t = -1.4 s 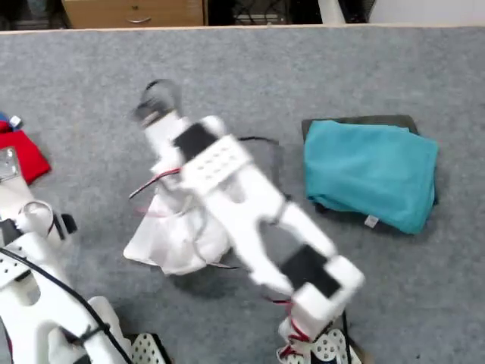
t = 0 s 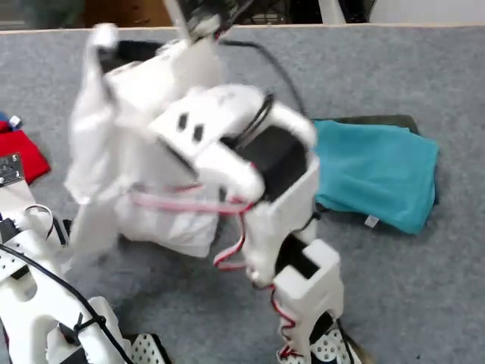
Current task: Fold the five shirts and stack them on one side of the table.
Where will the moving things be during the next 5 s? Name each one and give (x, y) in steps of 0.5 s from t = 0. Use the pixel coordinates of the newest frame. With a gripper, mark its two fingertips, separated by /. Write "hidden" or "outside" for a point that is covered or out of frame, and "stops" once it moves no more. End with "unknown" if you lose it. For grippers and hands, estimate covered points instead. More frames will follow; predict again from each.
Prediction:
white printed T-shirt: (135, 165) (153, 177) (171, 188) (189, 199) (191, 199) (193, 199) (194, 199) (194, 199) (194, 198) (161, 203) (107, 212)
left gripper: (45, 244)/(68, 230) (47, 244)/(72, 230) (48, 243)/(75, 229) (50, 243)/(79, 229) (78, 227)/(105, 214) (105, 211)/(132, 198) (130, 199)/(155, 187) (141, 200)/(166, 195) (147, 188)/(160, 188) outside outside
right gripper: (99, 53)/(105, 47) (138, 90)/(145, 83) (176, 127)/(185, 120) (214, 164)/(226, 156) (232, 141)/(250, 132) (250, 117)/(273, 109) (264, 98)/(293, 89) (264, 96)/(294, 87) (264, 96)/(294, 86) (227, 122)/(255, 111) (166, 165)/(189, 151)

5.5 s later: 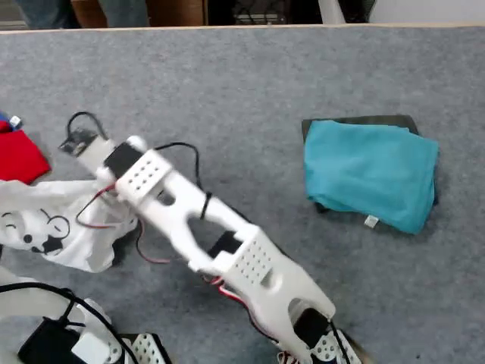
white printed T-shirt: (53, 221) (45, 234) (44, 237) (38, 246) (76, 214) (130, 221) (120, 227) (111, 234) (110, 245) (114, 252) (126, 241)
left gripper: outside outside outside outside outside (19, 224)/(48, 211) (35, 220)/(52, 215) (42, 228)/(49, 229) (31, 250)/(40, 249) (37, 250)/(45, 248) (45, 241)/(53, 241)
right gripper: (105, 209)/(124, 191) (89, 216)/(103, 204) (99, 188)/(114, 171) (71, 232)/(77, 228) (164, 150)/(169, 147) (261, 192)/(283, 182) (196, 173)/(219, 158) (140, 155)/(164, 137) (121, 184)/(142, 167) (112, 227)/(126, 214) (153, 215)/(159, 211)

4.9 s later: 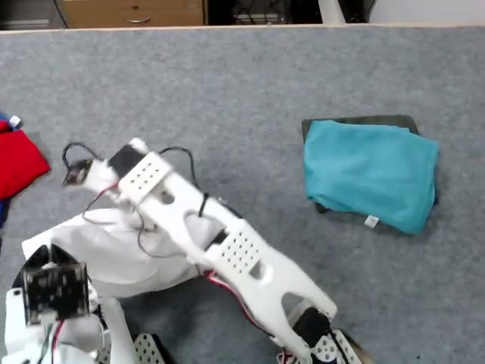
white printed T-shirt: (120, 250) (150, 210) (174, 225) (172, 237) (170, 235) (169, 233) (167, 231) (137, 235) (107, 238) (77, 241) (78, 242)
left gripper: (45, 244)/(52, 243) (47, 231)/(53, 230) (41, 230)/(47, 227) (24, 250)/(29, 247) (28, 239)/(33, 236) (31, 227)/(37, 224) (35, 215)/(41, 212) outside outside outside outside
right gripper: (138, 219)/(143, 215) (213, 199)/(219, 196) (273, 218)/(280, 215) (258, 176)/(283, 168) (238, 168)/(260, 161) (218, 161)/(236, 154) (199, 153)/(213, 146) (214, 114)/(231, 105) (229, 75)/(249, 63) (244, 36)/(267, 21) (207, 120)/(222, 110)

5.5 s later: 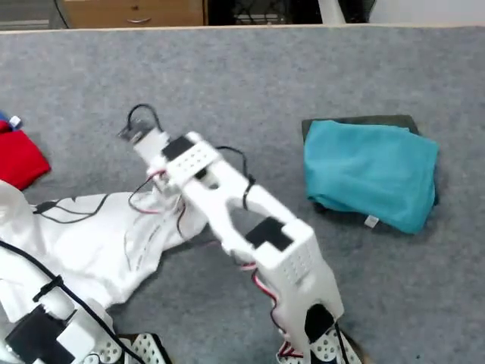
white printed T-shirt: (78, 243) (105, 205) (111, 198) (112, 198) (112, 198) (110, 199) (116, 196) (122, 193) (126, 191) stops
left gripper: outside (2, 211)/(5, 207) (2, 211)/(6, 207) (2, 211)/(6, 207) (2, 213)/(6, 209) outside outside outside (1, 232)/(5, 229) stops
right gripper: (170, 203)/(177, 199) (211, 132)/(217, 130) (214, 113)/(229, 107) (199, 131)/(224, 120) (129, 249)/(147, 232) (123, 262)/(136, 244) (150, 232)/(161, 221) (176, 203)/(186, 197) (196, 195)/(208, 189) (194, 216)/(220, 198) (183, 233)/(216, 207)

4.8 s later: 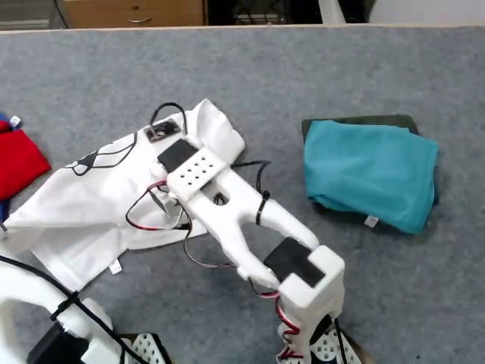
white printed T-shirt: (126, 191) (126, 191) (126, 191) (126, 191) (126, 191) (121, 190) (133, 178) (183, 207) (170, 174) (169, 189) (168, 203)
left gripper: (1, 232)/(5, 229) (1, 232)/(5, 229) (1, 232)/(5, 229) (1, 232)/(5, 229) (1, 232)/(5, 229) (0, 206)/(2, 202) outside outside (18, 139)/(24, 137) (34, 181)/(40, 179) (51, 222)/(56, 221)
right gripper: (182, 227)/(220, 200) (183, 236)/(210, 210) (178, 229)/(204, 198) (181, 234)/(199, 218) (183, 235)/(190, 231) (189, 203)/(196, 200) (214, 53)/(236, 52) (244, 15)/(270, 19) (202, 30)/(209, 26) (230, 104)/(237, 100) (258, 177)/(264, 175)

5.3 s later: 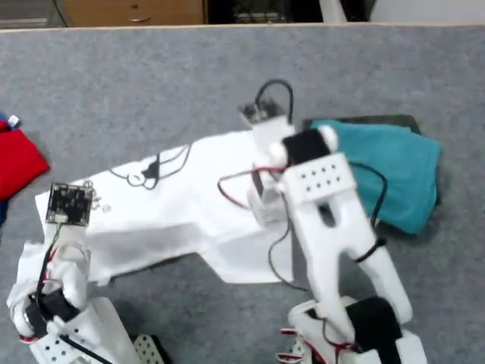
left gripper: (61, 246)/(66, 246) (62, 255)/(67, 255) (63, 260)/(69, 260) (58, 254)/(69, 252) (45, 233)/(66, 227) (34, 215)/(63, 205) (33, 215)/(59, 204) (34, 223)/(59, 212) stops
right gripper: (274, 221)/(280, 219) (280, 246)/(288, 243) (283, 253)/(295, 249) (278, 238)/(295, 233) (268, 193)/(288, 188) (263, 156)/(282, 153) (272, 152)/(288, 149) (274, 162)/(297, 155) (266, 245)/(288, 228) (266, 278)/(292, 258) (269, 279)/(297, 260)

